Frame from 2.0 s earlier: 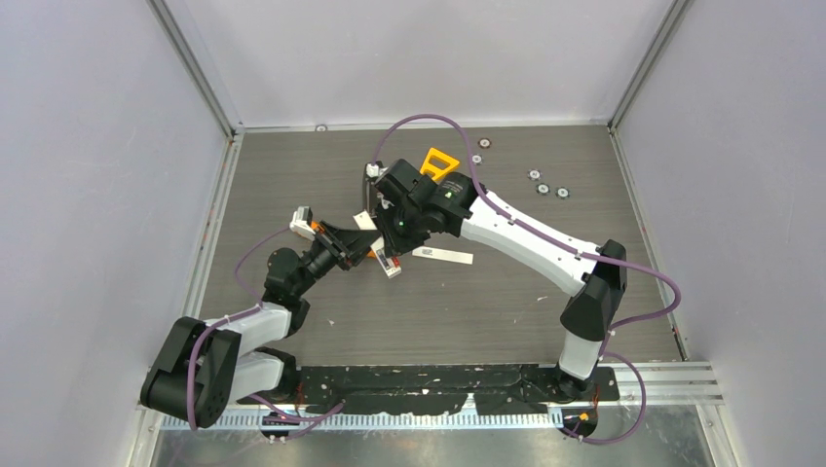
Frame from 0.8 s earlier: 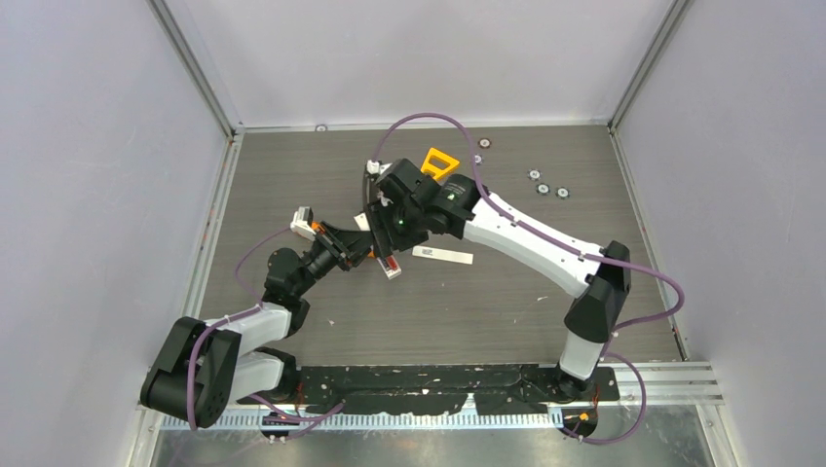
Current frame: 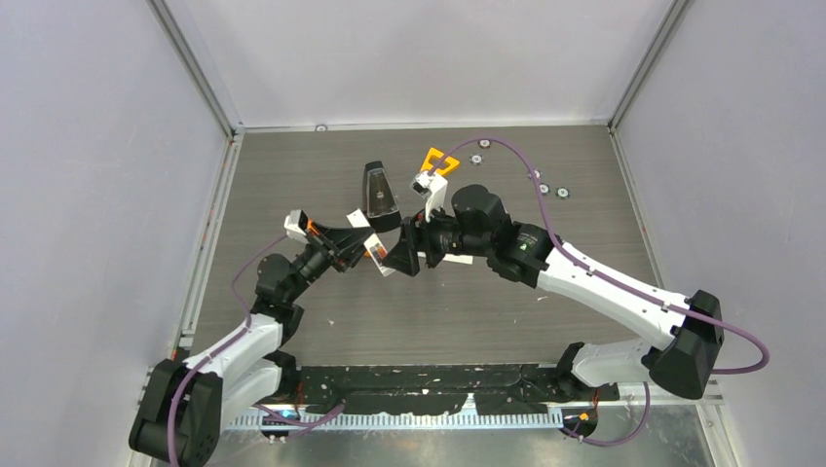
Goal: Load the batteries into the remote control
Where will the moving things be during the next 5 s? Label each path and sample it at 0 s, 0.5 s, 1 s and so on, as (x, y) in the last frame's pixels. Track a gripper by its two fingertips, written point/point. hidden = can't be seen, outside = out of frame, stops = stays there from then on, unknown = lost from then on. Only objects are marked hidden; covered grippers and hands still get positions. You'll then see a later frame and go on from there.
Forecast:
robot's right gripper: (384, 260)/(402, 245) (380, 258)/(397, 243) (378, 267)/(393, 250) (374, 265)/(389, 250) (371, 260)/(382, 244) (380, 261)/(387, 252) (380, 260)/(386, 253) (379, 259)/(385, 252) (377, 257)/(383, 252) (378, 256)/(383, 253) (377, 253)/(391, 246)

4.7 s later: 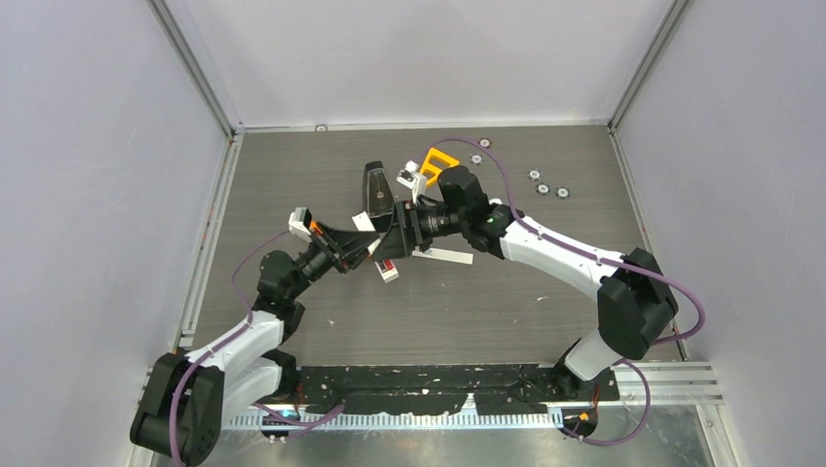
white remote control: (376, 248) (377, 246) (370, 242) (366, 241) (372, 248) (400, 289) (410, 304) stops
robot's left gripper: (377, 236)/(376, 232) (380, 232)/(381, 231) (370, 232)/(372, 230) (365, 233)/(367, 230) (350, 245)/(365, 230) (305, 270)/(332, 249) (304, 272)/(331, 252) (305, 272)/(333, 252) (329, 267)/(354, 252) (337, 263)/(361, 249) (337, 262)/(361, 247)
robot's right gripper: (373, 256)/(386, 251) (381, 251)/(395, 240) (365, 257)/(389, 236) (369, 260)/(380, 250) (379, 262)/(389, 253) (421, 306)/(425, 294) (426, 314)/(427, 302) (425, 320)/(427, 296) (429, 265)/(439, 243) (426, 251)/(433, 230) (426, 257)/(433, 237)

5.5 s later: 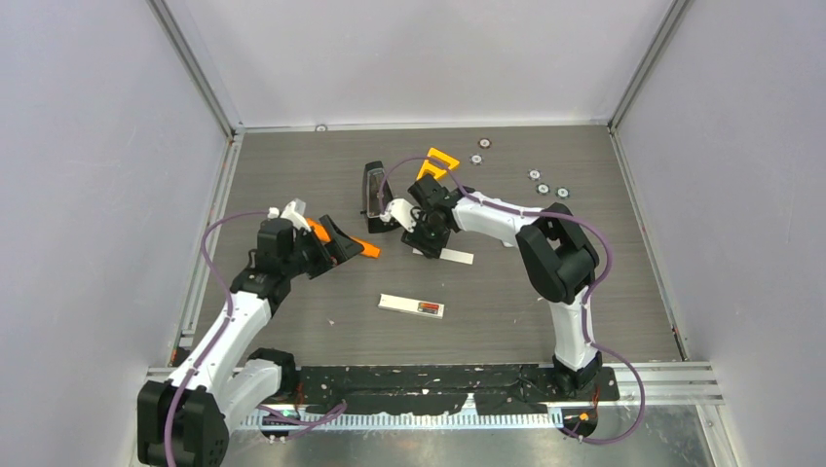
white battery cover: (443, 254) (443, 255) (443, 258) (443, 258) (443, 259) (443, 260) (443, 261) (441, 264) (440, 266) (431, 265) (426, 268)
robot's left gripper: (337, 260)/(361, 246) (339, 260)/(363, 246) (348, 258)/(370, 245) (349, 258)/(370, 245) (352, 261)/(372, 248) (363, 263)/(383, 251) (367, 263)/(386, 252) (367, 264)/(386, 252) (377, 258)/(393, 249) (390, 258)/(404, 250) (399, 256)/(403, 253)
robot's right gripper: (428, 256)/(433, 243) (428, 255)/(431, 247) (427, 264)/(435, 246) (433, 266)/(440, 249) (433, 266)/(439, 254) (430, 262)/(435, 251) (430, 269)/(439, 251) (430, 265)/(434, 255) (429, 265)/(434, 256) (416, 264)/(421, 255) (411, 267)/(415, 258)

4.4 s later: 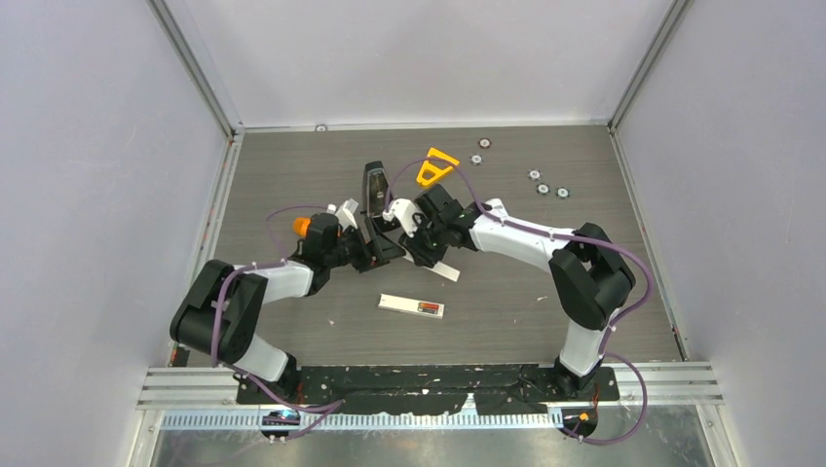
white battery cover: (431, 264) (426, 268) (422, 263) (417, 245) (408, 228) (402, 220) (401, 216) (402, 224) (404, 264) (408, 297) (411, 301)
robot's left gripper: (390, 258)/(404, 250) (398, 257)/(403, 253) (403, 252)/(403, 252) (388, 233)/(389, 232) (377, 220)/(377, 219) (371, 214)/(371, 214) (371, 210)/(372, 209) (370, 220)/(374, 211) (354, 256)/(373, 250) (356, 298)/(375, 290) (361, 300)/(378, 292)
robot's right gripper: (418, 263)/(423, 253) (411, 267)/(415, 257) (406, 274)/(419, 248) (420, 233)/(443, 224) (416, 212)/(430, 217) (419, 214)/(431, 220) (416, 213)/(419, 216) (417, 217)/(417, 218) (428, 254)/(429, 255) (415, 299)/(416, 299) (417, 294)/(418, 295)

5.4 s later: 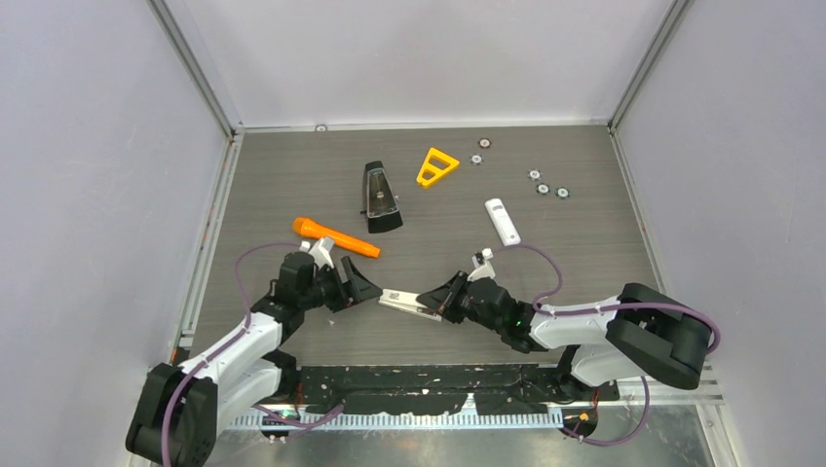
robot's left gripper: (364, 297)/(380, 290) (368, 301)/(382, 295) (369, 299)/(383, 293) (369, 296)/(382, 291) (370, 298)/(383, 294) (372, 298)/(385, 295) (373, 298)/(387, 295) (376, 298)/(388, 297) (382, 298)/(390, 298) stops
robot's right gripper: (419, 298)/(420, 298) (419, 301)/(419, 302) (420, 303)/(421, 304) (419, 304)/(420, 305) (422, 305)/(423, 306) (420, 306)/(421, 307) (422, 308)/(423, 309) (421, 309)/(423, 310) (422, 311)/(425, 314) (427, 313)/(434, 320) (445, 323)/(454, 331)

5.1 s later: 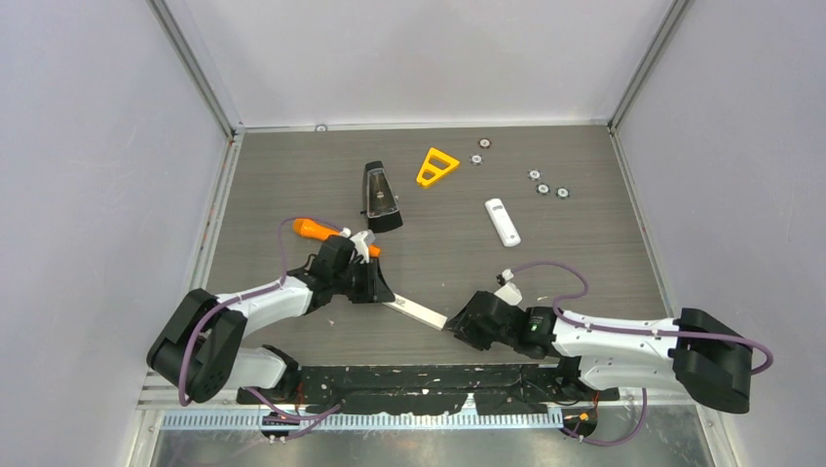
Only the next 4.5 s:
robot's left gripper: (386, 299)/(393, 298) (386, 299)/(393, 298) (386, 299)/(393, 298) (386, 299)/(393, 298) (388, 294)/(394, 294) (390, 291)/(396, 291) (386, 294)/(393, 296) (377, 267)/(393, 272) (328, 254)/(358, 256) (322, 264)/(352, 262)
robot's right gripper: (446, 326)/(456, 333) (445, 326)/(453, 332) (444, 319)/(450, 324) (442, 323)/(446, 326) (440, 326)/(441, 327) (437, 329)/(438, 329) (438, 323)/(444, 325) (416, 298)/(443, 299) (411, 322)/(430, 298) (420, 328)/(430, 309)

